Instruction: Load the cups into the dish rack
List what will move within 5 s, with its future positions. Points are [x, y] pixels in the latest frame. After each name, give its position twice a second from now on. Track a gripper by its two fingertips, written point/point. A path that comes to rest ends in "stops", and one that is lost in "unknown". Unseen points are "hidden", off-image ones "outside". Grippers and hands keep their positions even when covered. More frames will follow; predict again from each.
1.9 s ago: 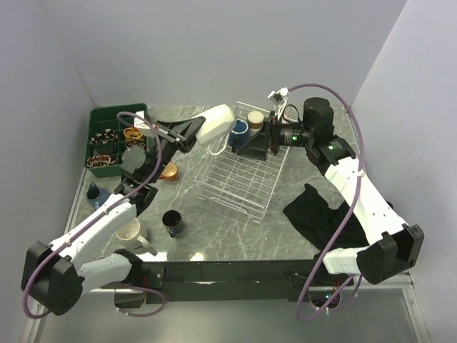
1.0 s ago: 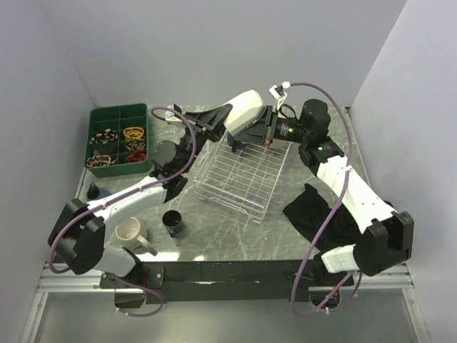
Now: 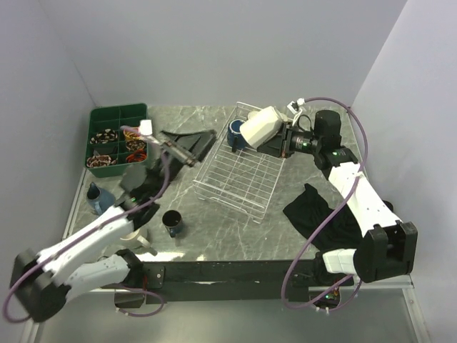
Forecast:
tall white faceted mug: [261, 127] [262, 132] [263, 137] [260, 139] [258, 141] stops
robot's left gripper: [215, 137]/[214, 131] [159, 169]/[169, 164] [150, 189]/[162, 182] [146, 193]/[157, 186] [146, 195]/[157, 187] [153, 198]/[168, 188] [150, 185]/[172, 175] [148, 175]/[171, 172] [160, 162]/[170, 164] [163, 164]/[169, 166] [164, 169]/[167, 170]
robot's right gripper: [257, 148]/[259, 148] [266, 156]/[269, 155] [267, 156]/[270, 155] [264, 156]/[267, 155] [262, 156]/[265, 155] [259, 154]/[269, 149] [263, 152]/[281, 137] [277, 185]/[291, 169] stops

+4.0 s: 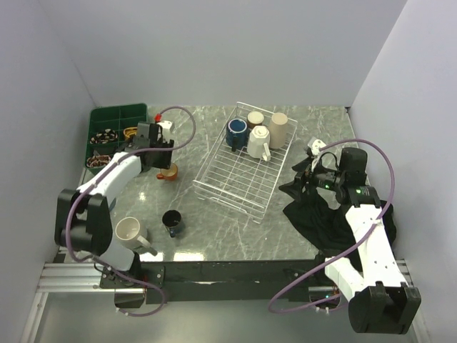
small orange cup: [169, 171] [170, 171] [172, 170] [174, 168] [177, 163] [185, 161] [201, 161] [219, 158] [240, 155] [246, 154] [256, 149]
robot's left gripper: [160, 162]/[169, 164] [163, 165]/[169, 166] [165, 169]/[167, 170] [164, 163]/[165, 163] [170, 162]/[170, 161] [179, 160]/[179, 160] [195, 159]/[195, 159] [218, 157]/[217, 157] [238, 157]/[238, 157] [246, 154]/[246, 154] [252, 161]/[250, 155]
robot's right gripper: [279, 186]/[292, 168] [280, 186]/[292, 168] [281, 186]/[293, 169] [282, 187]/[294, 169] [282, 185]/[291, 166] [256, 193]/[260, 170] [241, 185]/[245, 168] [233, 177]/[234, 170] [238, 173]/[238, 171] [248, 164]/[248, 164] [257, 161]/[257, 161]

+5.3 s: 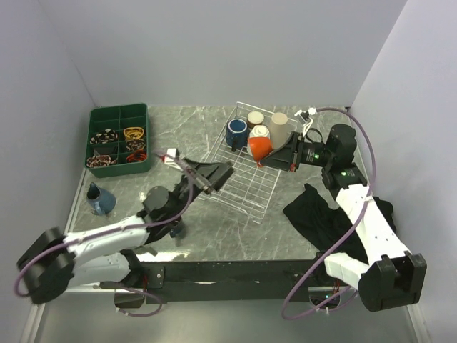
small orange cup: [260, 149] [247, 155] [233, 158] [226, 158] stops
small dark blue mug: [173, 222] [173, 222] [173, 222] [173, 222] [173, 222] [173, 222] [173, 222] [173, 222] [173, 219] [176, 213] [187, 202]
robot's left gripper: [233, 169]/[232, 163] [168, 175]/[178, 171] [159, 195]/[176, 189] [156, 200]/[172, 194] [156, 204]/[172, 197] [160, 212]/[178, 203] [156, 219]/[177, 206] [157, 220]/[173, 210] [161, 218]/[167, 215] [166, 217]/[167, 216] [176, 203]/[177, 202]
robot's right gripper: [261, 160]/[261, 160] [253, 164]/[255, 163] [240, 167]/[241, 165] [235, 164]/[237, 162] [232, 162]/[234, 160] [231, 164]/[237, 156] [242, 172]/[251, 156] [267, 184]/[278, 165] [273, 187]/[284, 169] [274, 188]/[284, 170] [267, 192]/[273, 173]

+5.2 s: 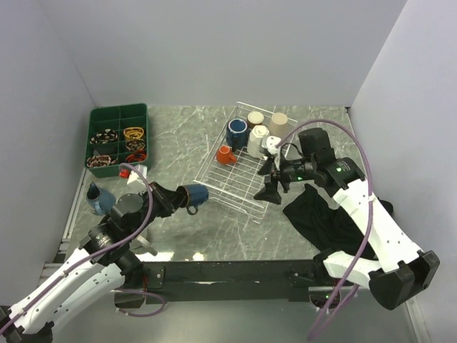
small dark blue mug: [193, 197] [211, 166] [219, 147] [228, 135] [237, 128] [245, 129] [261, 129] [265, 140] [261, 154] [252, 157] [248, 160]
robot's left gripper: [184, 194]/[185, 193] [203, 164]/[204, 163] [214, 142]/[215, 142] [225, 134]/[225, 134] [235, 129]/[235, 129] [242, 135]/[247, 133] [234, 152]/[244, 150] [193, 161]/[206, 162] [163, 184]/[179, 181] [154, 194]/[170, 189] [150, 198]/[165, 192]
robot's right gripper: [254, 196]/[258, 174] [231, 181]/[239, 165] [219, 166]/[227, 162] [225, 148]/[227, 150] [236, 145]/[236, 146] [245, 145]/[245, 146] [258, 144]/[258, 145] [263, 155]/[264, 154] [262, 168]/[264, 167] [255, 167]/[257, 165] [252, 173]/[255, 171]

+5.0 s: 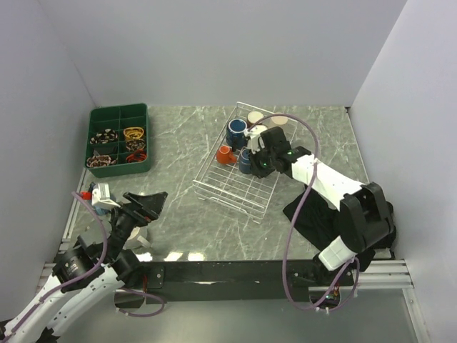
round speckled white mug: [132, 233] [132, 233] [132, 233] [132, 233] [132, 233] [132, 233] [133, 232] [136, 228] [146, 217] [168, 196] [192, 168]
robot's left gripper: [150, 198]/[165, 192] [149, 200]/[163, 193] [152, 202]/[167, 194] [152, 204]/[173, 193] [136, 210]/[156, 193] [127, 215]/[144, 195] [132, 224]/[143, 209] [142, 215]/[142, 214] [151, 202]/[152, 202] [175, 183]/[175, 183] [194, 159]/[194, 159]
robot's right gripper: [252, 173]/[255, 171] [250, 167]/[253, 165] [245, 171]/[256, 164] [253, 168]/[269, 151] [278, 184]/[293, 168] [279, 184]/[292, 168] [280, 183]/[294, 168] [281, 183]/[295, 168] [281, 184]/[294, 169] [281, 181]/[293, 163] [244, 187]/[246, 170]

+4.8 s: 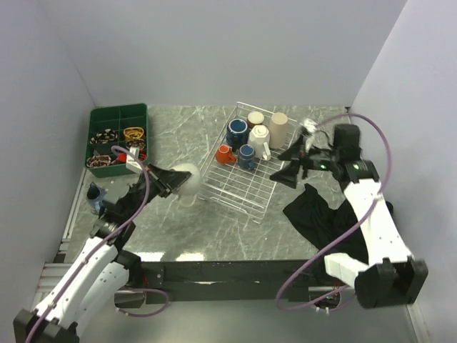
round speckled white mug: [185, 182] [201, 152] [215, 137] [225, 131] [236, 136] [243, 148] [242, 158] [233, 165] [223, 169] [218, 173] [216, 176]
robot's left gripper: [188, 172]/[189, 172] [202, 143]/[202, 143] [216, 129]/[216, 129] [220, 125]/[220, 125] [227, 136]/[225, 134] [197, 151]/[202, 152] [156, 183]/[166, 180] [148, 196]/[161, 190] [146, 197]/[160, 191] [145, 199]/[160, 191] [149, 193]/[170, 184]
robot's right gripper: [269, 177]/[276, 158] [228, 174]/[232, 164] [219, 157]/[222, 157] [222, 157]/[222, 157] [235, 160]/[235, 160] [246, 169]/[247, 168] [246, 179]/[248, 177] [241, 182]/[243, 180] [233, 185]/[235, 182] [226, 190]/[231, 181] [230, 180]/[239, 163]

